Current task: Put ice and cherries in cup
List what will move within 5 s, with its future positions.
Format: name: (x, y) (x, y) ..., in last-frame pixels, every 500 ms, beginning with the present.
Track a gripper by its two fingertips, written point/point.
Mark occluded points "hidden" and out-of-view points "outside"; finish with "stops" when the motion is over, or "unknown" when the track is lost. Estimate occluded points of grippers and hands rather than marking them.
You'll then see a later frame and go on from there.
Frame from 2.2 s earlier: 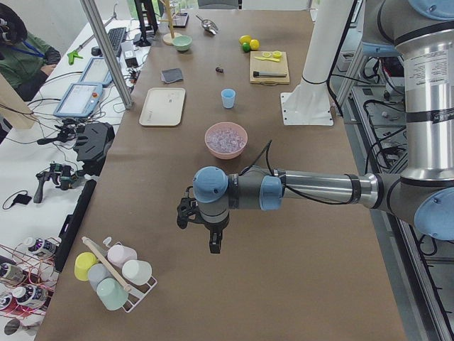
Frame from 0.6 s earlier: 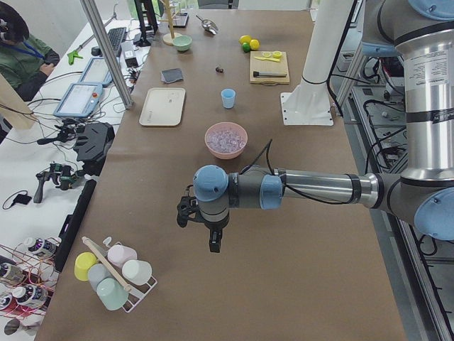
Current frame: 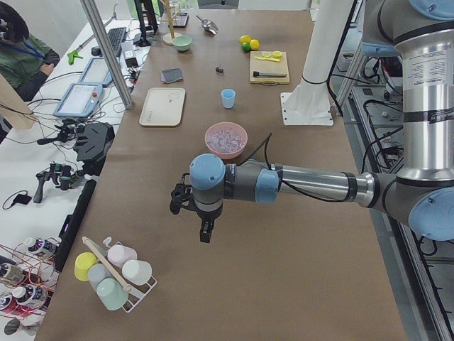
robot's left gripper: (208, 237)/(213, 212) (185, 226)/(197, 203) (181, 221)/(195, 199) (184, 194)/(197, 174) (197, 166)/(209, 147) (211, 148)/(220, 132) (222, 143)/(230, 129) (233, 145)/(238, 131) (238, 144)/(241, 132) (238, 147)/(240, 138) (237, 148)/(240, 140)

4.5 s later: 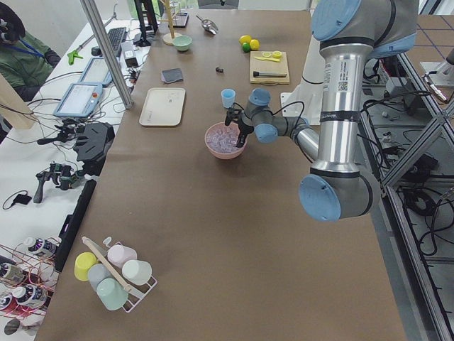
robot's left gripper: (238, 147)/(240, 139) (238, 148)/(240, 140) (239, 148)/(241, 141) (241, 149)/(242, 144) (240, 146)/(241, 142) (233, 129)/(234, 126) (226, 106)/(227, 101) (226, 95)/(227, 91) (227, 93)/(227, 89) (228, 94)/(228, 85) (231, 96)/(231, 83)

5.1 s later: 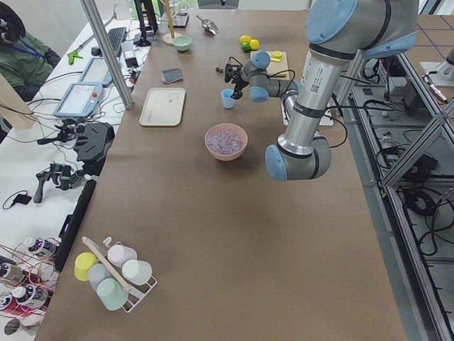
robot's left gripper: (232, 97)/(233, 84) (233, 112)/(235, 99) (227, 134)/(233, 123) (225, 148)/(233, 137) (224, 152)/(232, 143) (227, 153)/(235, 143) (229, 153)/(238, 144) (229, 153)/(237, 144) (229, 152)/(236, 144) stops

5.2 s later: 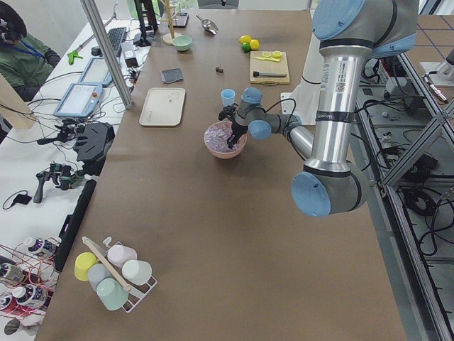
robot's left gripper: (230, 148)/(234, 144) (231, 143)/(235, 139) (230, 131)/(233, 127) (226, 106)/(228, 101) (225, 96)/(226, 91) (227, 93)/(227, 88) (229, 91)/(229, 85) (228, 92)/(229, 84) (229, 93)/(230, 82) (223, 98)/(226, 88) (209, 112)/(214, 103)

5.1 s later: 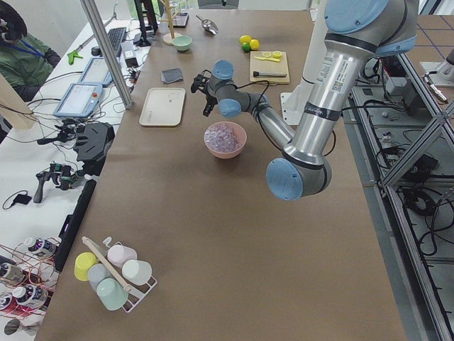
robot's left gripper: (207, 116)/(212, 107) (199, 136)/(204, 128) (198, 142)/(203, 134) (202, 141)/(206, 133) (203, 142)/(207, 134) (204, 141)/(208, 135) (206, 138)/(210, 131) (213, 140)/(219, 130) (224, 138)/(229, 129) (230, 138)/(235, 129) (233, 140)/(237, 132)

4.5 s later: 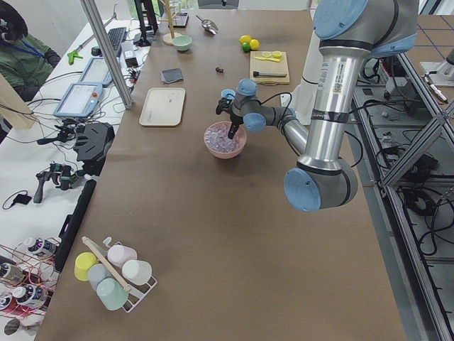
robot's left gripper: (231, 138)/(235, 129) (233, 141)/(237, 132) (231, 143)/(235, 135) (231, 148)/(236, 140) (231, 152)/(236, 144) (231, 154)/(236, 147) (232, 154)/(236, 147) (235, 151)/(235, 149) (234, 147)/(234, 147) (230, 149)/(235, 142) (227, 145)/(231, 138)

